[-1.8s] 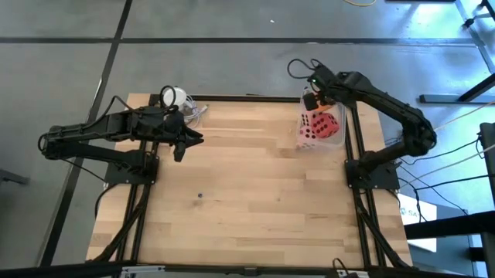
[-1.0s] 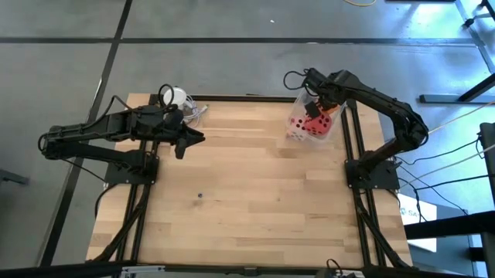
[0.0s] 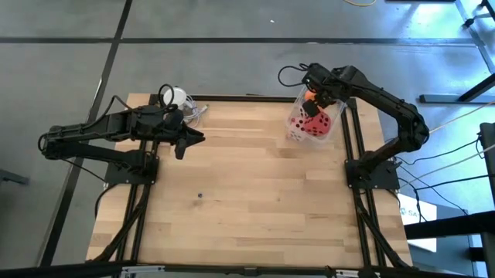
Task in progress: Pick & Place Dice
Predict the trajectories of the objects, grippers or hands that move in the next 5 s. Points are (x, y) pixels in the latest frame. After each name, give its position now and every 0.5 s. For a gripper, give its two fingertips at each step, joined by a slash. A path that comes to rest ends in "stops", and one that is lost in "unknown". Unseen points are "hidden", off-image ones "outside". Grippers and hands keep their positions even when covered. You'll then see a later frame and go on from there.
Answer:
clear plastic container: (316, 114) (316, 114) (316, 114) (316, 114) (316, 114) (316, 114) (316, 114) (317, 115) (322, 116) stops
large red die: (317, 123) (317, 123) (317, 123) (317, 123) (317, 123) (317, 123) (317, 123) (318, 123) (325, 123) (329, 124) (329, 124)
pale die with black dots: (307, 113) (307, 113) (307, 113) (307, 113) (307, 113) (307, 113) (307, 113) (308, 113) (313, 115) (316, 117) (316, 117)
white die with red dots: (298, 128) (298, 128) (298, 128) (298, 128) (298, 128) (298, 128) (298, 128) (299, 129) (306, 131) (310, 132) (310, 132)
robot's right gripper: (323, 100)/(324, 99) (321, 102)/(324, 100) (315, 105)/(323, 98) (303, 108)/(306, 106) (288, 110)/(288, 110) (287, 112)/(287, 112) (300, 116)/(300, 116) (284, 112)/(284, 112) (290, 115)/(290, 115) (297, 123)/(297, 123) (290, 129)/(290, 129)

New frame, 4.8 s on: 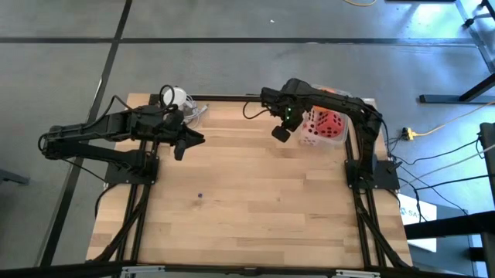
robot's right gripper: (293, 130)/(293, 130) (282, 128)/(284, 125) (281, 135)/(284, 129) (282, 128)/(286, 122) (283, 125)/(288, 120) (286, 127)/(291, 123) (285, 129)/(290, 125) stops

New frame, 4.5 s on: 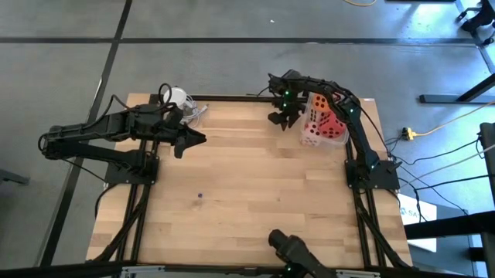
robot's right gripper: (284, 130)/(289, 128) (283, 129)/(289, 127) (285, 128)/(287, 127) (283, 129)/(288, 128) (283, 132)/(287, 131) (283, 131)/(287, 130) (283, 129)/(285, 128) (283, 135)/(284, 134) (281, 139)/(282, 138) (269, 125)/(270, 124) (285, 108)/(286, 107)

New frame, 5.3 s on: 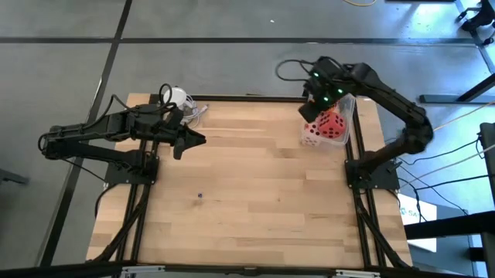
robot's left gripper: (204, 138)/(205, 140) (205, 138)/(206, 141) (205, 137)/(206, 139) (205, 137)/(206, 139) (195, 164)/(195, 168) (198, 175)/(196, 183) (197, 185)/(195, 194) (200, 188)/(198, 197) (204, 195)/(201, 204) stops
robot's right gripper: (304, 114)/(306, 112) (319, 121)/(321, 121) (315, 121)/(321, 119) (317, 125)/(327, 120) (323, 116)/(331, 112) stops

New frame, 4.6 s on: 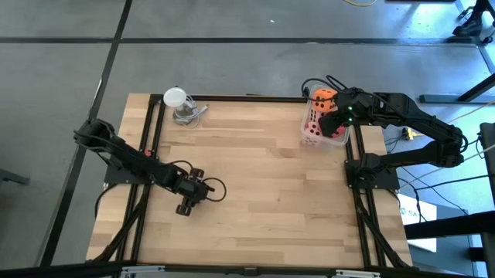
robot's left gripper: (200, 195)/(197, 203) (200, 195)/(198, 201) (200, 198)/(200, 198) (215, 185)/(215, 185) (222, 137)/(222, 137) (238, 134)/(238, 134) (252, 131)/(252, 131) (255, 129)/(255, 129) stops
robot's right gripper: (322, 119)/(330, 115) (320, 118)/(329, 114) (317, 119)/(326, 115) (312, 127)/(319, 121) (276, 139)/(276, 126) (250, 139)/(253, 125) (250, 137)/(254, 124) (251, 135)/(255, 123) (252, 134)/(254, 125) (253, 131)/(254, 128) (253, 132)/(253, 129)

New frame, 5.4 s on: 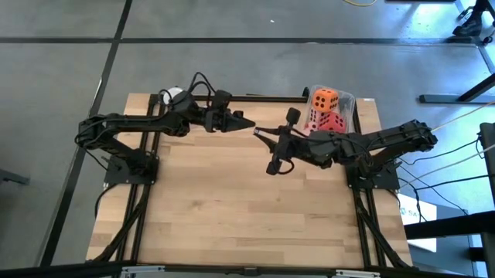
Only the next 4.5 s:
tiny blue die: (257, 131) (280, 118) hidden hidden hidden hidden hidden hidden hidden hidden
robot's left gripper: (254, 123)/(251, 124) (236, 115)/(232, 117) (216, 126)/(215, 128) (188, 129)/(187, 132) (181, 125)/(181, 128) (182, 125)/(181, 128) (182, 124)/(181, 127) (171, 123)/(170, 125) (172, 124)/(172, 127) (173, 126)/(173, 128)
robot's right gripper: (254, 133)/(255, 130) (278, 119)/(279, 117) (314, 114)/(316, 113) (324, 116)/(326, 116) (319, 122)/(321, 122) (320, 122)/(321, 121) (315, 123)/(326, 118) (315, 122)/(326, 117) (341, 109)/(351, 106) (321, 121)/(328, 117)

